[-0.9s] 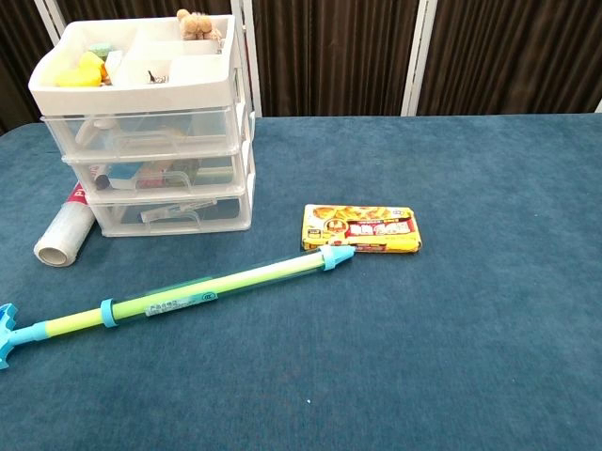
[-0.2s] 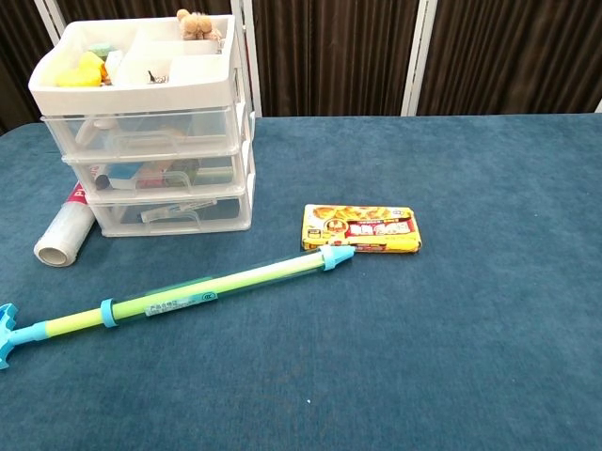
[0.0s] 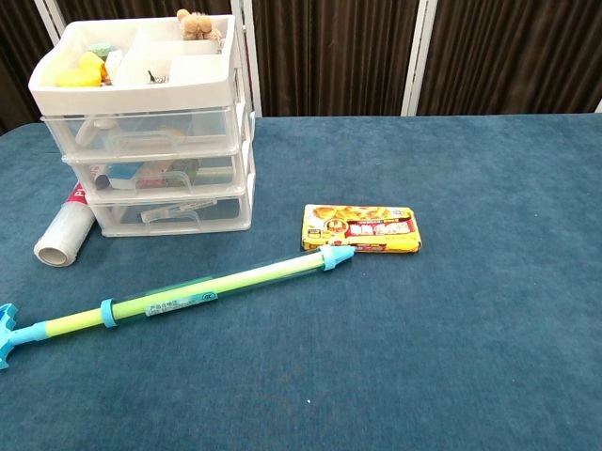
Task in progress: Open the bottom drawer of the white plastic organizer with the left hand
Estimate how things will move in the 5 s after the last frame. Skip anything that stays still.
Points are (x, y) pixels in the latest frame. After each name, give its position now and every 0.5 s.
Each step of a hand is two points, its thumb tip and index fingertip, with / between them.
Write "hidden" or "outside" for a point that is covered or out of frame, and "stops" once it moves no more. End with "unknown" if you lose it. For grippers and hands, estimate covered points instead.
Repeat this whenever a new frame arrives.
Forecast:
left robot hand: outside (74, 183)/(33, 235) (167, 212)/(147, 253) (177, 215)/(168, 247) (177, 218)/(176, 244) (176, 222)/(180, 241) (180, 221)/(185, 234) (190, 225)/(190, 235) (189, 236)/(183, 248) (171, 222)/(171, 233) (194, 224)/(189, 231)

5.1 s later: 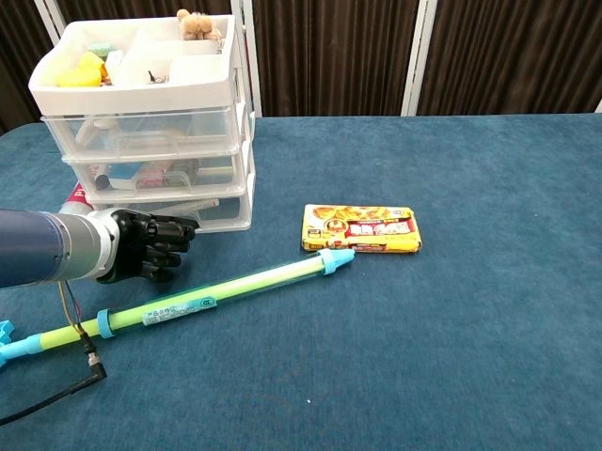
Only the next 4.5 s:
clear plastic drawer: (172, 195) (172, 195) (170, 210) (168, 219) (168, 219) (168, 219) (168, 221) (160, 241) (151, 261) (150, 261)
green and blue water squirter: (166, 309) (166, 309) (167, 320) (164, 334) stops
white marker with blue cap: (188, 207) (188, 207) (190, 224) (185, 235) (185, 235) (186, 235) (189, 238) (185, 252) (177, 277) (174, 281)
left robot hand: (198, 225)/(193, 230) (200, 226)/(196, 233) (198, 247)/(188, 256) (189, 261)/(169, 276) (182, 244)/(154, 262) (161, 209)/(135, 235) (147, 230)/(127, 254) (134, 261)/(111, 278) (102, 288)/(99, 250) (71, 302)/(103, 186)

